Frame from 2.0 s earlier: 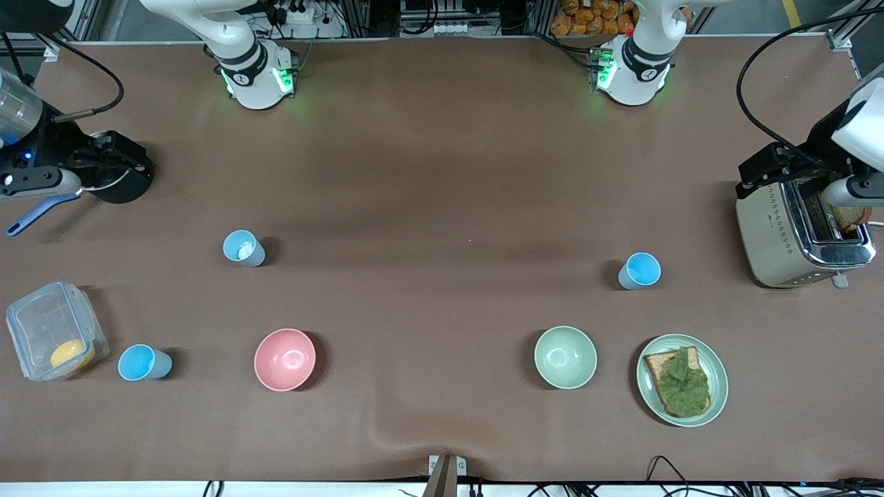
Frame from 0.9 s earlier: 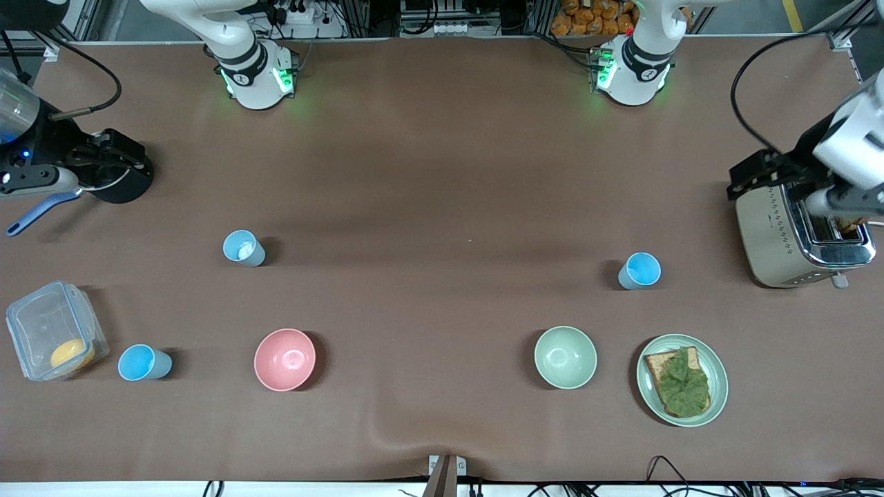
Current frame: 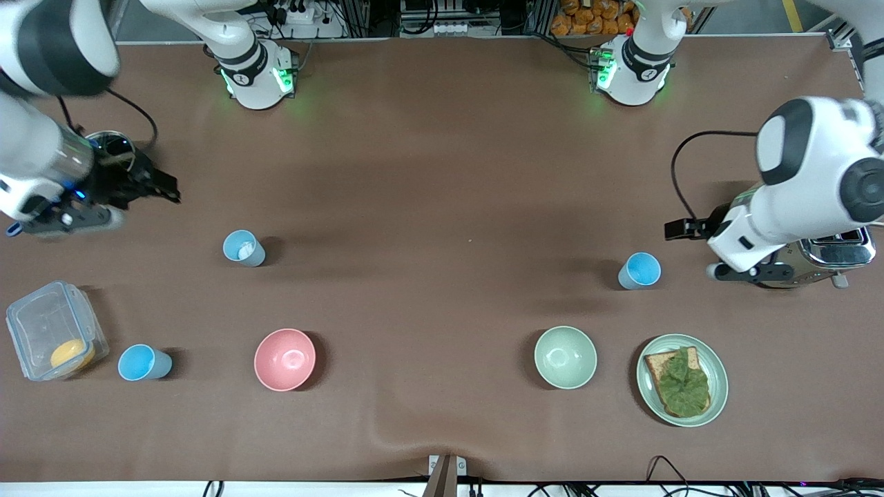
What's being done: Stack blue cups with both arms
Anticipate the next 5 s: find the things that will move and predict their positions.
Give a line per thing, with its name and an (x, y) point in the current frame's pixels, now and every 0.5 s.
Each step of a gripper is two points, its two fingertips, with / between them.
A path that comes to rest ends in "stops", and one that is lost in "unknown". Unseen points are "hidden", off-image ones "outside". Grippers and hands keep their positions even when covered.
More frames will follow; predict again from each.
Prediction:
pale blue cup: (245, 248) (245, 248) (245, 248) (245, 248) (245, 249) (269, 250) (324, 245) (370, 237) (416, 229) (459, 222) (459, 222)
bright blue cup: (639, 271) (639, 271) (639, 271) (639, 271) (639, 271) (638, 283) (643, 287) (637, 288) (631, 289) (620, 287) (561, 255)
robot's left gripper: (669, 236)/(713, 236) (648, 261)/(687, 260) (638, 271)/(675, 271) (630, 274)/(666, 273) (639, 277)/(650, 277) (647, 284)/(649, 284) (656, 291)/(657, 291) (657, 293)/(659, 293) (657, 293)/(659, 293) (630, 292)/(631, 291) (572, 258)/(573, 258)
robot's right gripper: (128, 203)/(176, 197) (176, 227)/(216, 223) (186, 245)/(220, 241) (205, 250)/(234, 248) (224, 252)/(229, 251) (244, 252)/(245, 252) (319, 242)/(320, 242) (412, 220)/(413, 220) (443, 218)/(444, 218) (441, 219)/(445, 219) (431, 220)/(462, 221)

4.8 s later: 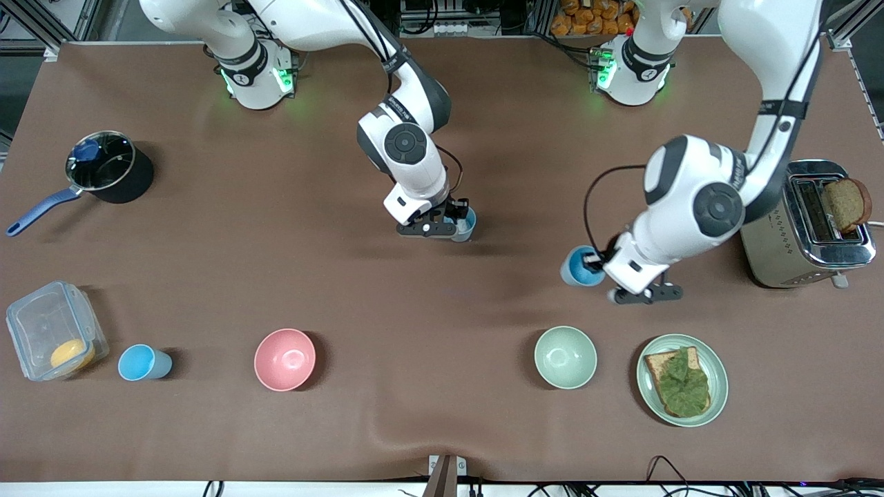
bright blue cup: (581, 266) (525, 235) (476, 206) (465, 211) (459, 215) stops
robot's left gripper: (593, 269)/(595, 269) (536, 238)/(537, 237) (489, 207)/(491, 207) (474, 205)/(475, 205) (471, 208)/(473, 208) (460, 213)/(475, 212) (483, 250)/(525, 244) (615, 272)/(663, 263) (665, 203)/(722, 199) (737, 188)/(796, 185) (802, 129)/(864, 119)
robot's right gripper: (434, 220)/(454, 220) (408, 209)/(449, 211) (247, 205)/(298, 200) (70, 161)/(128, 151) (67, 166)/(123, 157) (66, 165)/(123, 156) (60, 161)/(118, 150) (57, 171)/(115, 163) stops

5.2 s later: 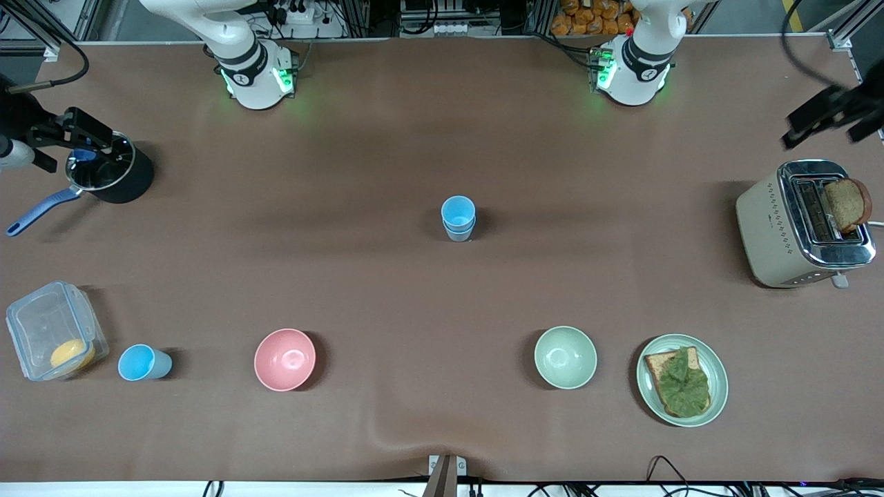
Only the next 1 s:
robot's left gripper: (783, 148)/(843, 142) (759, 171)/(819, 172) (756, 149)/(817, 151)

